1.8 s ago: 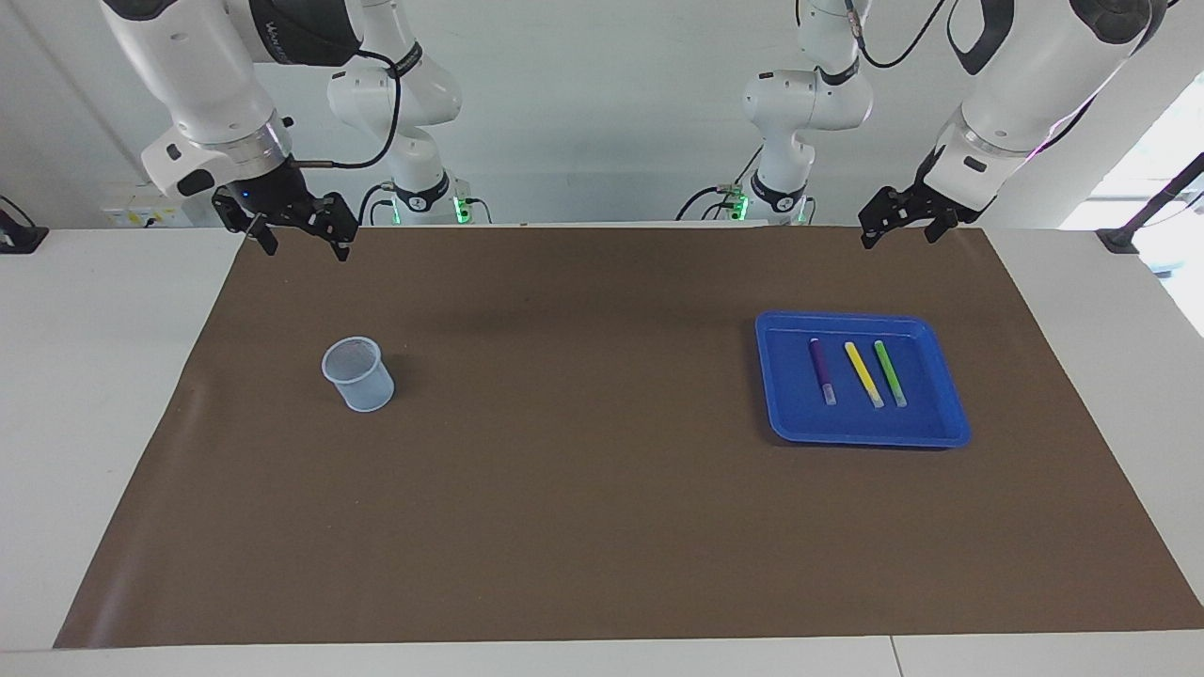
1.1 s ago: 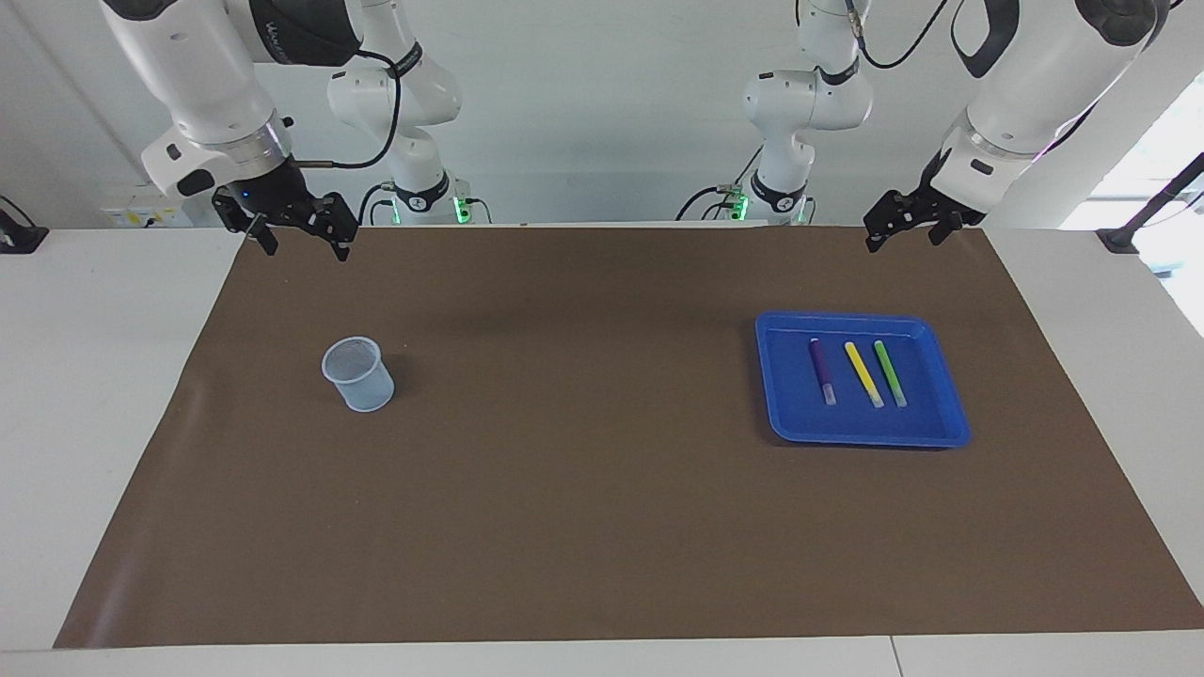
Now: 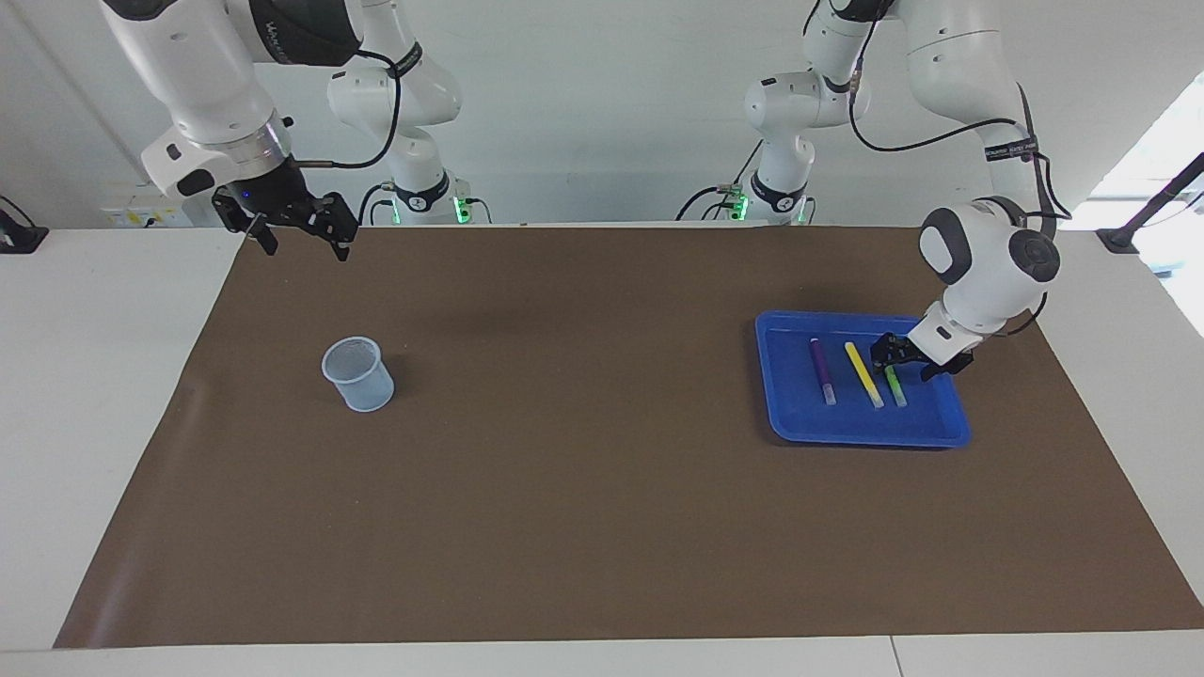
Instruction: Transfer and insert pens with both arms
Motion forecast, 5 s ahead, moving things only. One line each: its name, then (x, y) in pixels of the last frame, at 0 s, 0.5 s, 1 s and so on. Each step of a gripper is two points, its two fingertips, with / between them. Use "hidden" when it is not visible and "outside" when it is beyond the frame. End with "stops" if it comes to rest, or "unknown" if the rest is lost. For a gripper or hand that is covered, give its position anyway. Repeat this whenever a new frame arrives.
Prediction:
green pen: (890, 372) (890, 372) (890, 372) (893, 372) (897, 372) (904, 365) (881, 323) (805, 278) (737, 257) (696, 253) (681, 252)
robot's left gripper: (879, 372)/(923, 379) (881, 374)/(920, 380) (883, 376)/(915, 380) (886, 379)/(908, 382) (892, 381)/(901, 382) (902, 376)/(911, 378) (884, 331)/(892, 329) (808, 286)/(813, 280) (743, 266)/(744, 258) (696, 263)/(695, 255) (686, 263)/(684, 254)
robot's right gripper: (275, 249)/(341, 255) (275, 249)/(341, 255) (275, 249)/(341, 255) (275, 249)/(341, 255) (275, 249)/(341, 255) (275, 249)/(341, 255) (269, 249)/(335, 255) (353, 247)/(413, 242) (476, 227)/(529, 214) (572, 218)/(622, 200) (610, 243)/(660, 226)

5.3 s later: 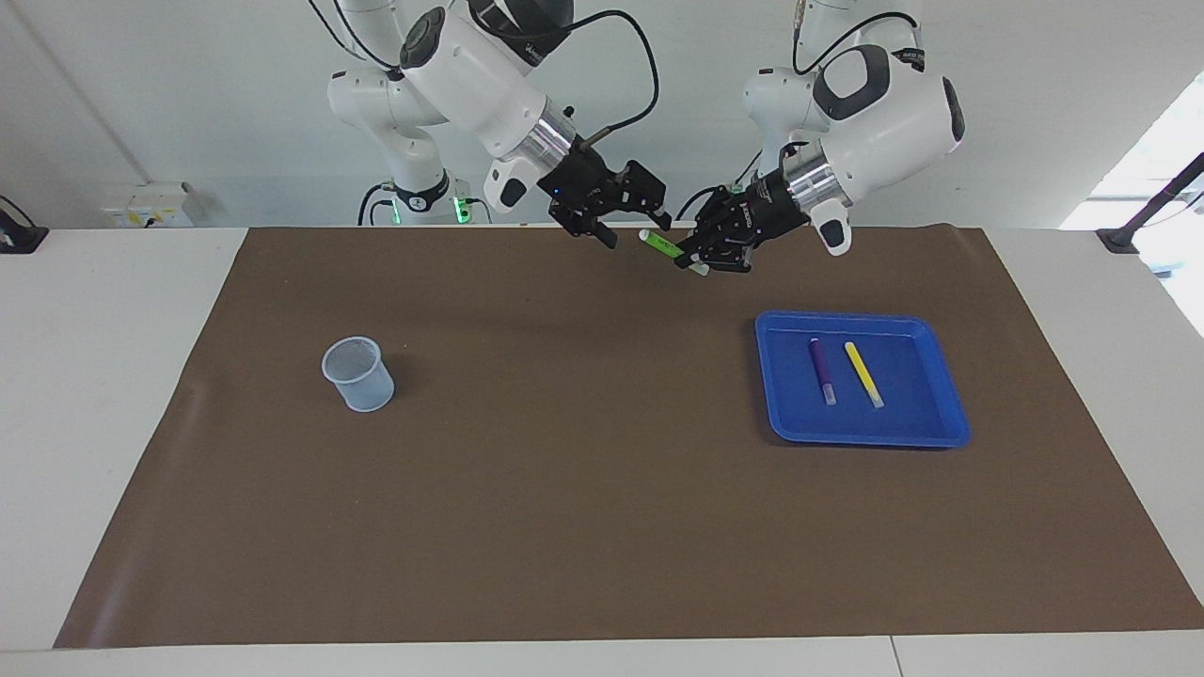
green pen: (674, 252) (674, 252) (674, 252) (673, 252) (655, 256) (564, 280) (437, 309) (359, 323) (335, 345) (344, 367) (347, 376)
robot's left gripper: (678, 263)/(676, 254) (678, 263)/(677, 254) (679, 263)/(677, 254) (676, 263)/(674, 255) (678, 264)/(674, 249) (708, 274)/(697, 228) (783, 298)/(791, 267) (848, 335)/(884, 321) (857, 377)/(902, 373) (853, 383)/(886, 381) (856, 382)/(875, 381)
robot's right gripper: (622, 240)/(672, 223) (624, 243)/(674, 223) (626, 246)/(673, 228) (651, 244)/(661, 240) (642, 244)/(652, 240) (552, 269)/(562, 266) (416, 296)/(427, 296) (329, 312)/(340, 312) (317, 332)/(328, 332) (329, 350)/(339, 350) (329, 358)/(340, 358)

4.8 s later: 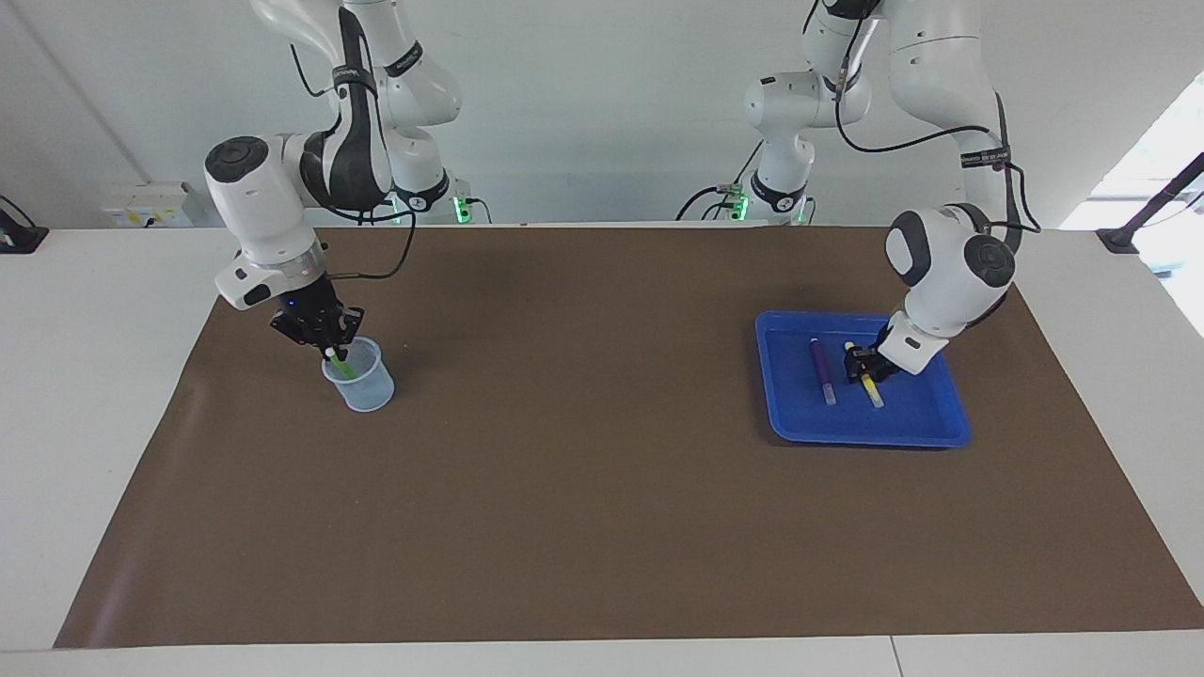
yellow pen: (864, 374) (864, 374) (872, 368) (891, 350) (830, 309) (766, 279) (694, 261) (663, 247) (639, 245) stops
robot's left gripper: (852, 382)/(880, 380) (863, 383)/(871, 382) (868, 384)/(876, 383) (888, 362)/(897, 361) (836, 319)/(841, 314) (765, 285)/(766, 277) (692, 271)/(692, 262) (665, 257)/(664, 248) (644, 255)/(642, 246) (632, 253)/(630, 245) (635, 255)/(632, 247)
robot's right gripper: (331, 358)/(342, 358) (326, 358)/(337, 358) (314, 357)/(347, 356) (293, 350)/(351, 350) (254, 305)/(319, 307) (251, 268)/(321, 273) (297, 258)/(365, 260) (425, 238)/(482, 222) (543, 235)/(601, 214) (573, 244)/(627, 223) (583, 244)/(623, 230)

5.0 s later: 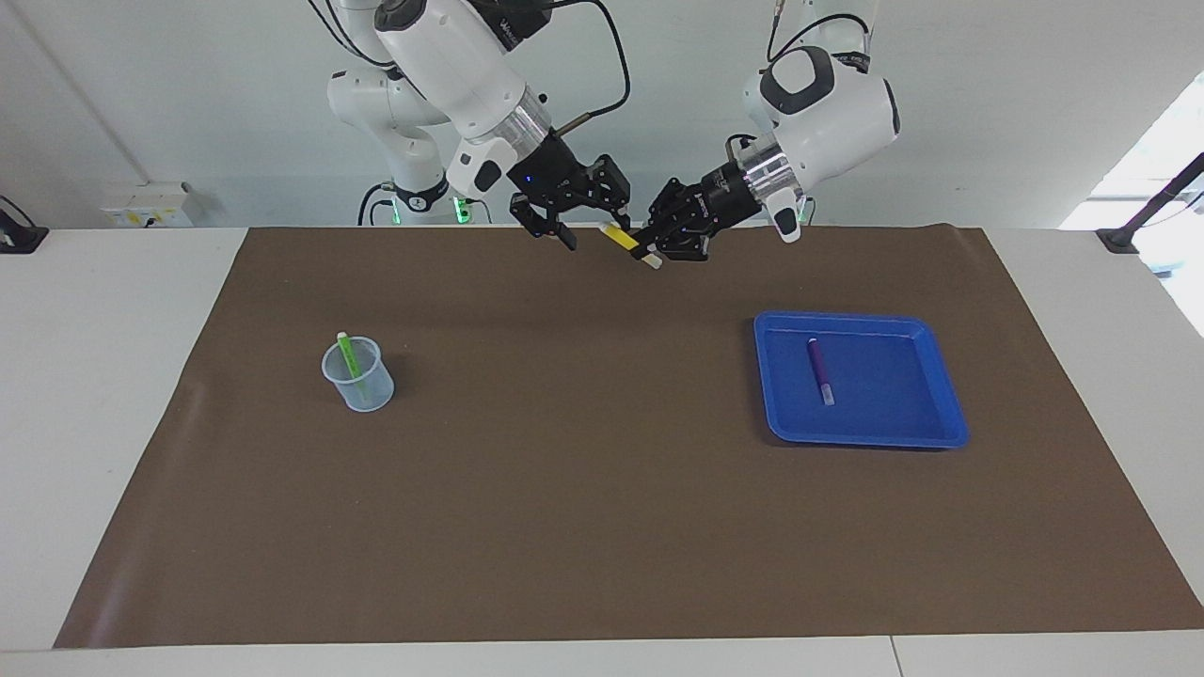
yellow pen: (630, 246) (627, 245) (612, 252) (510, 288) (393, 319) (349, 340) (342, 357) (347, 364) (351, 371) stops
robot's left gripper: (635, 255)/(632, 247) (631, 255)/(629, 246) (638, 259)/(629, 232) (663, 276)/(653, 235) (738, 300)/(742, 270) (797, 322)/(829, 308) (814, 364)/(860, 360) (810, 381)/(857, 380) (811, 383)/(847, 383) (824, 386)/(833, 385) (833, 379)/(842, 379)
robot's right gripper: (581, 245)/(624, 229) (606, 235)/(617, 231) (596, 239)/(606, 235) (505, 274)/(517, 272) (374, 305)/(386, 303) (331, 327)/(343, 325) (325, 345)/(336, 343) (331, 353)/(342, 351) (337, 367)/(348, 365) (341, 367)/(352, 365) (335, 367)/(362, 362)

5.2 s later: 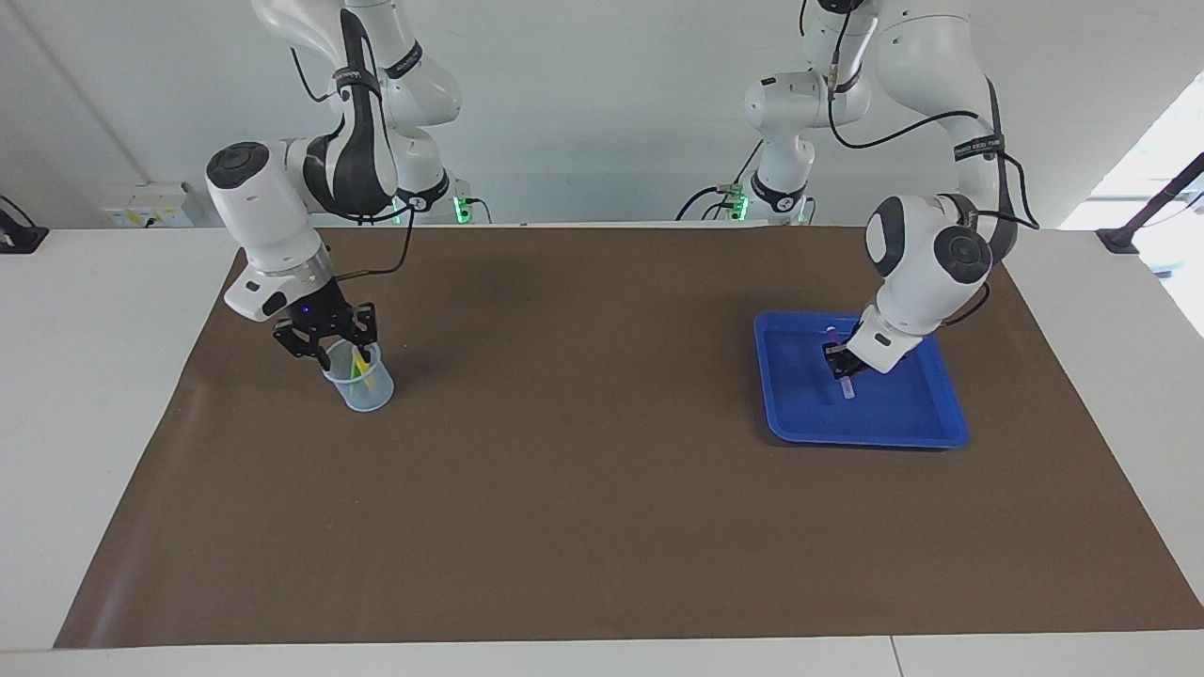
purple pen: (839, 363) (814, 310) (767, 270) (707, 252) (649, 244) (622, 241) (619, 244) (619, 244) (619, 244) (599, 258) (528, 301)
robot's left gripper: (843, 372)/(852, 372) (827, 332)/(834, 329) (769, 280)/(771, 273) (716, 269)/(716, 261) (645, 256)/(644, 249) (631, 256)/(629, 248) (627, 259)/(624, 251) (628, 260)/(625, 252) (627, 259)/(624, 252) (635, 264)/(624, 237) (673, 283)/(655, 242)
robot's right gripper: (326, 367)/(368, 359) (314, 365)/(364, 356) (287, 321)/(344, 316) (306, 286)/(371, 286) (454, 254)/(512, 244) (540, 233)/(596, 213) (571, 237)/(627, 216) (577, 241)/(622, 224) (599, 237)/(610, 233) (575, 253)/(586, 249) (469, 302)/(480, 300)

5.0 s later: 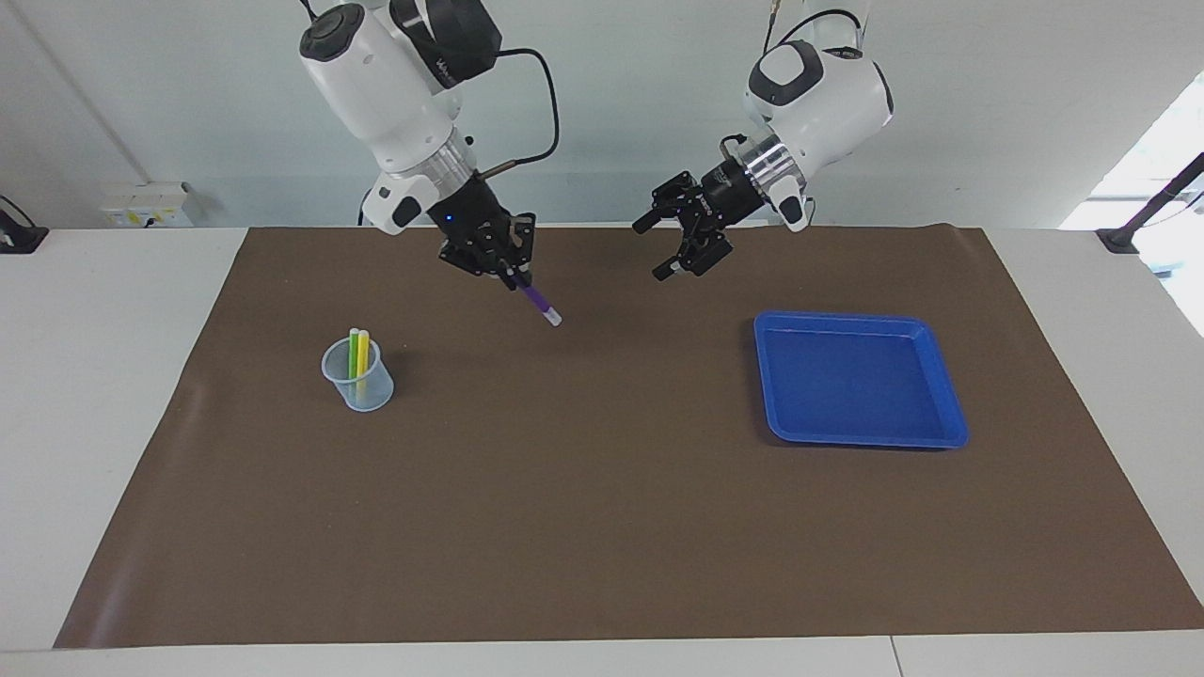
purple pen: (536, 299) (423, 325) (334, 347) (330, 354) (335, 361) (339, 368) stops
robot's left gripper: (669, 281)/(650, 240) (740, 302)/(741, 271) (828, 284)/(858, 265) (872, 241)/(930, 233) (873, 232)/(934, 227) (862, 256)/(923, 252) (862, 258)/(924, 256) (865, 260)/(927, 258) (884, 262)/(944, 257) stops
robot's right gripper: (477, 300)/(489, 297) (365, 321)/(377, 319) (312, 337)/(324, 334) (312, 342)/(324, 339) (317, 347)/(329, 344) (324, 358)/(335, 356) (306, 360)/(349, 352) (267, 340)/(331, 330) (243, 281)/(310, 280) (261, 270)/(327, 273) (261, 268)/(327, 271)

